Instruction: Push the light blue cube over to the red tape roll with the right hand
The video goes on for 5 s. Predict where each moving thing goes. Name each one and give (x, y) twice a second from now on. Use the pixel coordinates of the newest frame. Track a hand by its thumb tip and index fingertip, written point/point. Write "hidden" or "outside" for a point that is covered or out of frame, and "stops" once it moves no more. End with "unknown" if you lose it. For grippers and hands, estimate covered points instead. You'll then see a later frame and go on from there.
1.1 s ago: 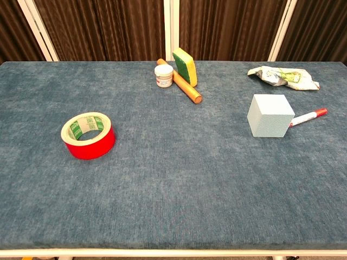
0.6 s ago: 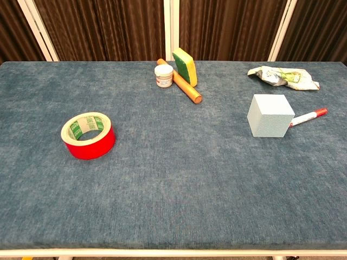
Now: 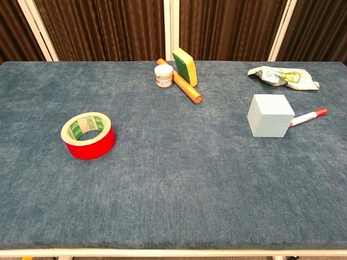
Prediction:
light blue cube: (270, 115) (270, 115) (270, 115) (270, 115) (270, 115) (268, 115) (255, 117) (218, 123) (180, 130) (139, 135) (125, 138)
white marker with red cap: (307, 118) (307, 118) (307, 118) (306, 117) (309, 115) (318, 109) (296, 110) (258, 116) (223, 122) (184, 127) (189, 125)
right robot hand: outside (326, 119)/(303, 96) (316, 124)/(301, 108) (310, 123)/(301, 112) (310, 118)/(304, 112) (321, 112)/(315, 106) (300, 113)/(294, 107) (263, 119)/(257, 112) (230, 124)/(224, 117) (193, 128)/(188, 120) (199, 126)/(193, 119)

